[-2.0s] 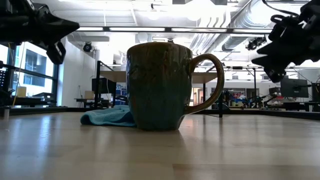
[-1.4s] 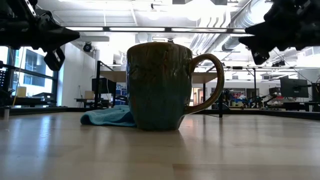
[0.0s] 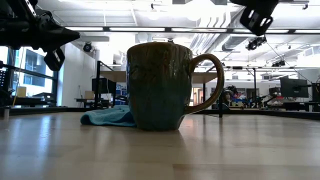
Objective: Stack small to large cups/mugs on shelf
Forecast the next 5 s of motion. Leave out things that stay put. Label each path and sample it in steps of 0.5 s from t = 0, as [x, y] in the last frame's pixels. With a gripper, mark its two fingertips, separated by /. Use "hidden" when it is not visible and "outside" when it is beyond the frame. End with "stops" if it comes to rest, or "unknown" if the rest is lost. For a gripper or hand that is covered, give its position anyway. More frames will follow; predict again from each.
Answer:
robot's right gripper: outside outside/[233, 6] outside/[205, 12] [176, 11]/[178, 24] [174, 37]/[178, 47] [167, 32]/[171, 43] [171, 42]/[178, 53] [175, 44]/[182, 55] [173, 37]/[181, 47] [169, 44]/[179, 51] [177, 50]/[186, 57]

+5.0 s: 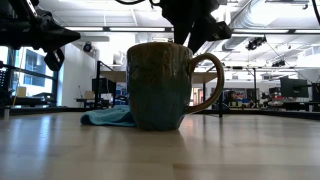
green and brown glazed mug: [164, 85] [164, 85] [164, 85] [164, 85] [165, 85] [165, 85] [166, 84] [170, 72] [174, 59] [174, 41] [175, 27]
robot's right gripper: [177, 50]/[186, 56] [173, 52]/[181, 58] [175, 57]/[182, 63] [174, 59]/[182, 65] [168, 65]/[176, 71] [171, 67]/[177, 71] [176, 69]/[177, 70] [180, 64]/[180, 64] [186, 50]/[186, 50] [189, 32]/[189, 32] [194, 21]/[194, 21]

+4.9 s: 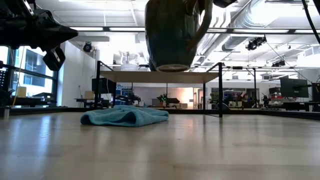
green and brown glazed mug: [174, 29] [176, 17] [178, 15] [180, 17] [181, 24] [185, 22] [190, 15] [220, 27] [217, 37] [205, 40] [201, 39]
robot's right gripper: [193, 24]/[193, 24] [193, 12]/[193, 12] [193, 12]/[193, 12] [196, 14]/[196, 14] [196, 19]/[196, 19] [199, 20]/[199, 20] [205, 10]/[205, 10] [234, 21]/[234, 21] [230, 30]/[230, 30] [219, 34]/[219, 34] [215, 31]/[215, 31]

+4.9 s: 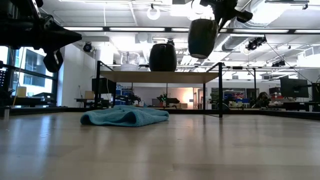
green and brown glazed mug: [202, 39] [193, 40] [194, 41] [195, 43] [196, 46] [196, 50] [196, 55] stops
robot's right gripper: [216, 32]/[216, 32] [205, 33]/[205, 33] [206, 35]/[206, 35] [207, 36]/[207, 36] [208, 42]/[208, 42] [209, 43]/[209, 43] [206, 49]/[206, 49] stops

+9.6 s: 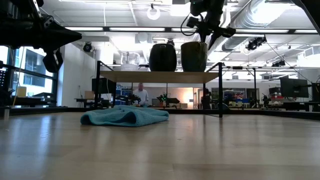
robot's left gripper: [83, 36]/[83, 36] [83, 36]/[83, 36] [83, 37]/[83, 37] [84, 36]/[84, 36] [84, 29]/[84, 29] [83, 24]/[83, 24] [83, 24]/[83, 24] [83, 25]/[83, 25] [83, 25]/[83, 25] [84, 30]/[84, 30] [84, 29]/[84, 29]
robot's right gripper: [203, 48]/[208, 50] [203, 47]/[208, 48] [207, 31]/[212, 33] [225, 8]/[229, 11] outside outside outside outside outside outside outside

